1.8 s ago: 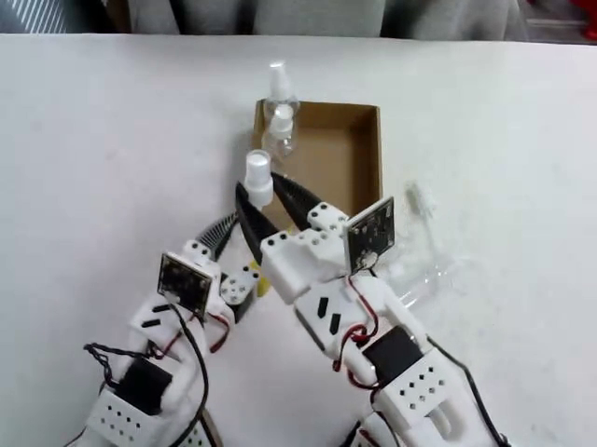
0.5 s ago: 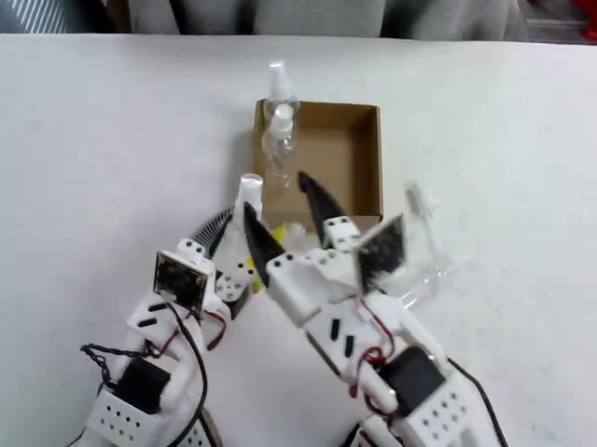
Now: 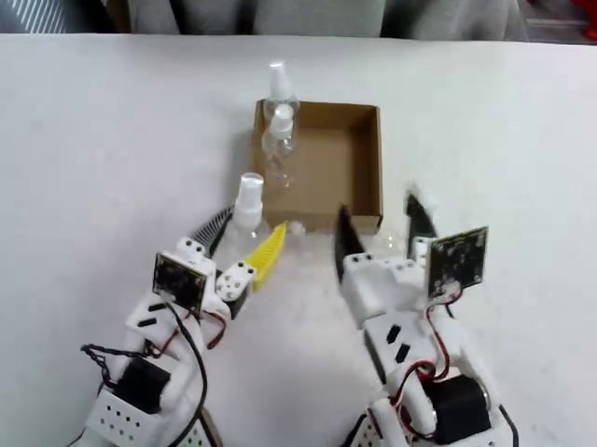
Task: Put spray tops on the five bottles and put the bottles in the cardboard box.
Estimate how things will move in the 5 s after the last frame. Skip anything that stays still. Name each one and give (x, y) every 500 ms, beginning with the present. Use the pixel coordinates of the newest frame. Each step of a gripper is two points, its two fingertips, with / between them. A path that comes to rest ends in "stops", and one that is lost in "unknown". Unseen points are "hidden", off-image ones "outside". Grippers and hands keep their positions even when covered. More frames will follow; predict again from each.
clear bottle with white spray top: (241, 228) (233, 199) (262, 160) (278, 141) (274, 153) (270, 158) (266, 164) (263, 164) (258, 165) (259, 167) (263, 171)
clear bottle with white spray top: (279, 147) (279, 147) (279, 147) (279, 143) (280, 133) (280, 136) stops
left gripper: (234, 206)/(285, 223) (206, 182)/(278, 191) (241, 136)/(305, 147) (263, 114)/(318, 125) (264, 128)/(309, 137) (260, 135)/(305, 145) (257, 142)/(301, 153) (255, 143)/(299, 154) (250, 144)/(296, 156) (250, 147)/(297, 160) (250, 150)/(300, 165)
right gripper: (342, 205)/(410, 192) (394, 223)/(407, 225) (409, 226)/(418, 229) (418, 228)/(424, 231) stops

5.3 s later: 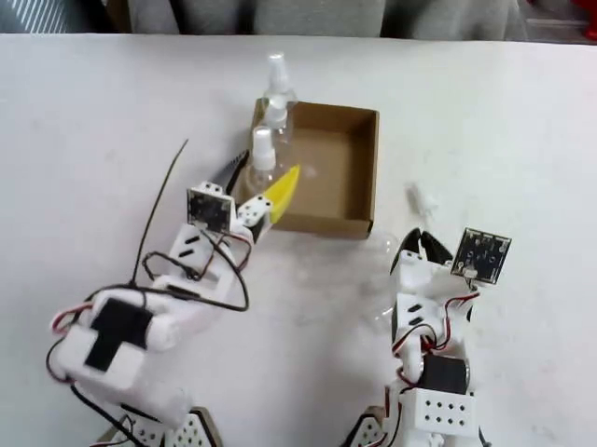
clear open bottle: (353, 251) (353, 251) (353, 251) (353, 251) (353, 251) (353, 251) (366, 253) (368, 253) (386, 250) (388, 268) (396, 261)
clear open bottle: (411, 291) (411, 291) (411, 291) (411, 291) (411, 291) (411, 291) (411, 291) (411, 291) (429, 304) (450, 361) (453, 365)
left gripper: (248, 150)/(298, 166) (240, 158)/(263, 165) (230, 186)/(238, 188) (216, 218)/(221, 220) (199, 244)/(205, 246) (183, 270)/(189, 273) (170, 281)/(177, 283) stops
right gripper: (418, 228)/(424, 231) (418, 228)/(424, 231) (421, 228)/(427, 231) (399, 228)/(406, 230) (360, 226)/(367, 228) (321, 225)/(328, 225) (309, 233)/(316, 229) (311, 234)/(318, 230) (340, 255)/(347, 252) (396, 286)/(404, 283) (428, 247)/(437, 246)

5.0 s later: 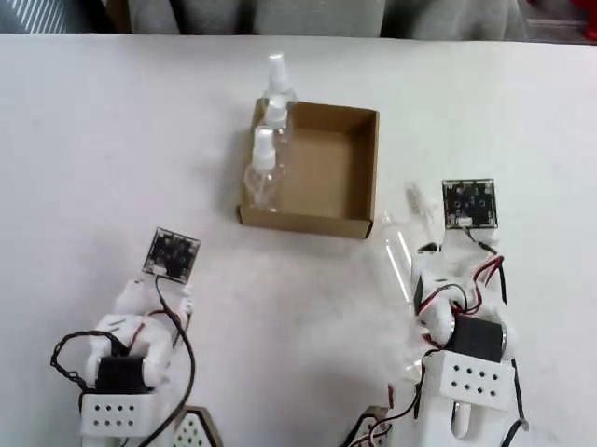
right gripper: (428, 247)/(437, 246) (411, 254)/(420, 251) (417, 251)/(428, 248) (428, 221)/(451, 213) (418, 207)/(446, 197) (411, 201)/(430, 191) (422, 185)/(436, 178) (386, 187)/(400, 179) (288, 269)/(298, 257) (246, 298)/(254, 284) (245, 298)/(259, 275)

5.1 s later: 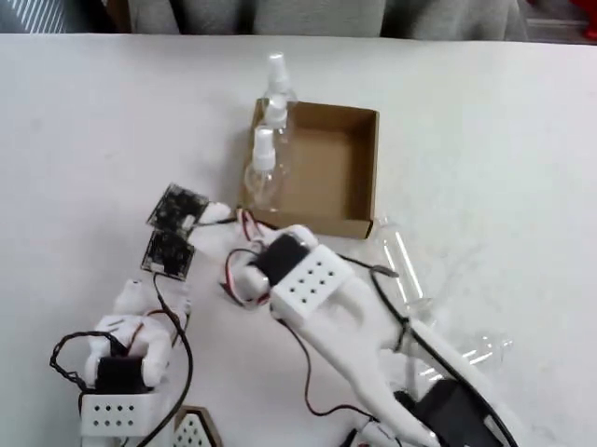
left gripper: (169, 280)/(176, 282) (170, 281)/(177, 283) (170, 281)/(177, 283) (170, 281)/(177, 283) (170, 281)/(177, 283) (170, 281)/(177, 283) (170, 281)/(177, 283) (170, 281)/(177, 283) (170, 281)/(177, 283) (170, 281)/(177, 283) (127, 284)/(134, 284)
right gripper: (246, 297)/(261, 273) (308, 270)/(330, 246) (438, 259)/(470, 258) (439, 299)/(469, 300) (421, 323)/(451, 319) (406, 331)/(434, 322) (426, 321)/(452, 317) (440, 304)/(457, 302) (459, 281)/(475, 279) (433, 264)/(449, 260) (326, 317)/(336, 304)

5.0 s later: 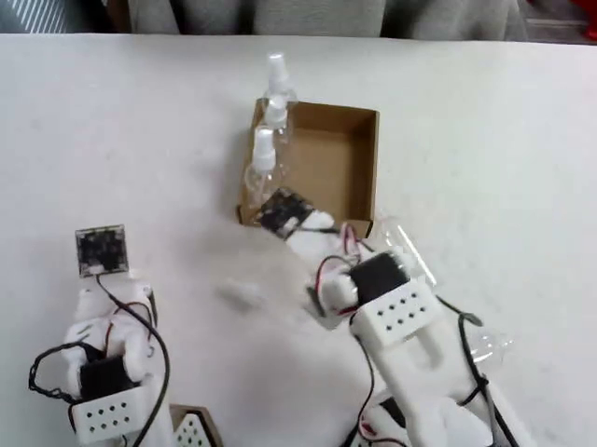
left gripper: (127, 284)/(134, 284) (111, 290)/(118, 287) (111, 284)/(118, 281) (130, 278)/(137, 281) (201, 302)/(199, 317) (236, 316)/(224, 352) (253, 316)/(239, 364) (255, 307)/(245, 362) (256, 309)/(254, 354) (260, 314)/(261, 337) (253, 315)/(259, 331)
right gripper: (326, 317)/(336, 304) (278, 341)/(285, 326) (276, 345)/(286, 317) (404, 305)/(431, 297) (453, 323)/(482, 330) (461, 338)/(489, 346) (462, 343)/(490, 352) (459, 341)/(487, 351) (459, 341)/(487, 350) (460, 341)/(488, 350) (470, 336)/(497, 346)

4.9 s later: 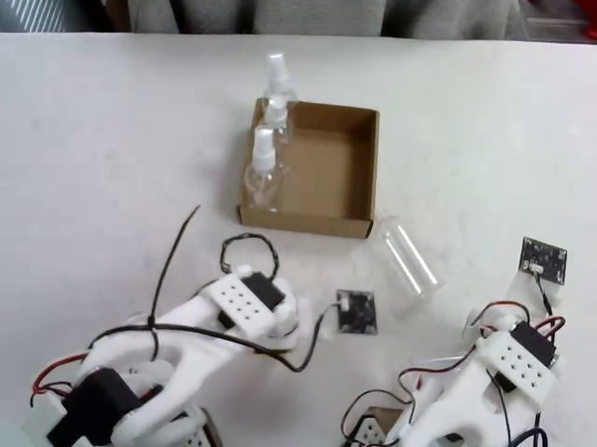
left gripper: (260, 317)/(264, 334) (236, 309)/(246, 324) (228, 304)/(237, 318) stops
right gripper: (462, 340)/(490, 349) (491, 332)/(517, 345) (502, 365)/(529, 375) (483, 346)/(510, 356) (465, 326)/(491, 338) (449, 313)/(475, 325) (441, 317)/(468, 327) (439, 328)/(467, 337) (438, 340)/(466, 347) (437, 341)/(465, 347) (452, 321)/(480, 327)

